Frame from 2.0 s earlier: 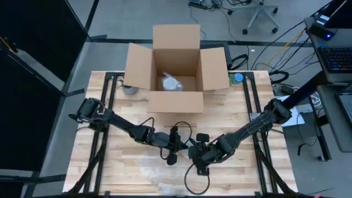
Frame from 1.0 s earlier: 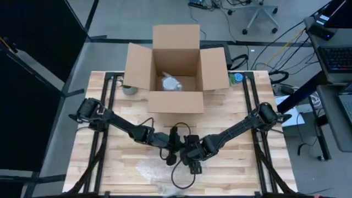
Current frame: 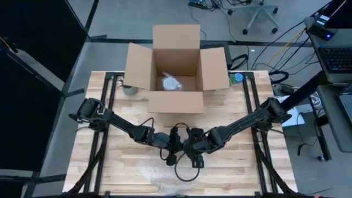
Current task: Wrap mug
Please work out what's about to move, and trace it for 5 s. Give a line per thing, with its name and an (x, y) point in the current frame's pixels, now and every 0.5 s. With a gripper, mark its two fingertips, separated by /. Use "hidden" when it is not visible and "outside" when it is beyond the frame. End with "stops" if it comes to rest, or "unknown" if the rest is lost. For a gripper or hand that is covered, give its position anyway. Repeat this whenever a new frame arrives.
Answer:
right gripper: (186, 146)/(187, 148) (188, 145)/(189, 148) (187, 146)/(188, 150) (185, 147)/(186, 152) (184, 150)/(185, 155) (184, 151)/(185, 157) (196, 148)/(197, 156) (190, 146)/(192, 154) (186, 148)/(187, 155) (185, 151)/(186, 156) (190, 151)/(191, 156)

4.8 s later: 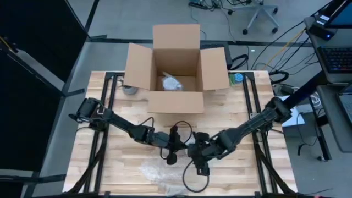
bubble wrap sheet: (172, 166) (172, 166) (172, 166) (173, 166) (174, 166) (175, 166) (176, 165) (177, 164) (180, 164) (183, 161) (186, 157)
left gripper: (188, 147)/(188, 148) (188, 148)/(188, 149) (185, 147)/(184, 151) (175, 155)/(172, 161) (159, 176)/(154, 182) (158, 185)/(154, 191) (164, 184)/(160, 190) (164, 182)/(163, 186) (170, 181)/(169, 184) (181, 169)/(181, 171) (188, 156)/(188, 158)
right gripper: (189, 150)/(190, 154) (191, 153)/(193, 159) (192, 155)/(193, 160) (193, 158)/(193, 165) (196, 165)/(193, 173) (196, 164)/(193, 177) (195, 168)/(192, 180) (194, 169)/(191, 182) (196, 166)/(194, 178) (199, 153)/(196, 165) (199, 147)/(196, 159)

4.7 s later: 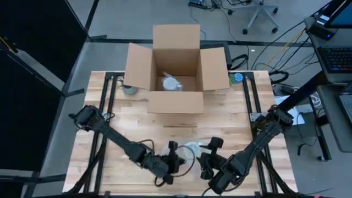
bubble wrap sheet: (185, 159) (187, 156) (189, 153) (190, 151) (190, 149) (190, 148) (190, 147) (190, 147) (191, 148) stops
left gripper: (186, 161)/(186, 163) (190, 153)/(189, 155) (193, 145)/(193, 147) (195, 138)/(195, 140) (191, 137)/(191, 142) (188, 136)/(187, 143) (183, 134)/(182, 141) (179, 132)/(178, 139) (178, 136)/(178, 143) (179, 140)/(178, 148) (180, 145)/(179, 152)
right gripper: (200, 146)/(196, 158) (198, 148)/(196, 160) (197, 151)/(196, 162) (195, 153)/(195, 164) (191, 152)/(192, 163) (188, 151)/(189, 162) (187, 150)/(188, 161) (187, 149)/(188, 160) (185, 141)/(185, 153) (185, 142)/(186, 154) (186, 147)/(189, 159)

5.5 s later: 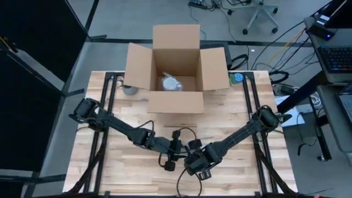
bubble wrap sheet: (193, 151) (194, 152) (195, 152) (196, 153) (196, 154) stops
left gripper: (188, 148)/(187, 156) (191, 148)/(190, 157) (192, 148)/(191, 158) (192, 148)/(191, 158) (192, 148)/(191, 158) (192, 148)/(191, 158) (192, 148)/(191, 158) (192, 148)/(190, 158) (186, 146)/(185, 154) (185, 152)/(183, 159) (191, 156)/(187, 163)
right gripper: (185, 148)/(188, 159) (186, 149)/(188, 158) (189, 148)/(191, 155) (191, 147)/(193, 152) (190, 148)/(191, 152) stops

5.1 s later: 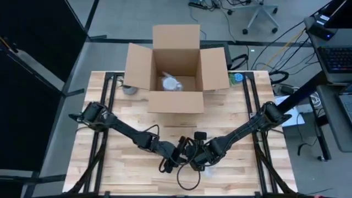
right gripper: (189, 150)/(190, 153) (192, 145)/(193, 152) (191, 148)/(192, 156) (190, 152)/(192, 160) (191, 154)/(192, 161) (189, 156)/(191, 162) (193, 154)/(194, 159) (192, 146)/(193, 153) (191, 149)/(193, 156) (190, 151)/(191, 158) (187, 152)/(188, 157)

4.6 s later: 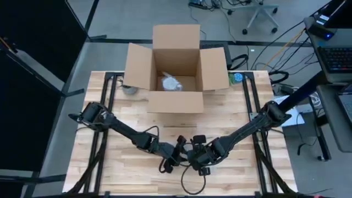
right gripper: (189, 151)/(190, 158) (186, 152)/(188, 157) (187, 152)/(188, 156) (190, 149)/(191, 154) (192, 146)/(193, 153) (188, 147)/(190, 154) (189, 145)/(190, 152) (190, 144)/(192, 151) (189, 146)/(190, 153) (200, 142)/(201, 151) (210, 153)/(211, 162)

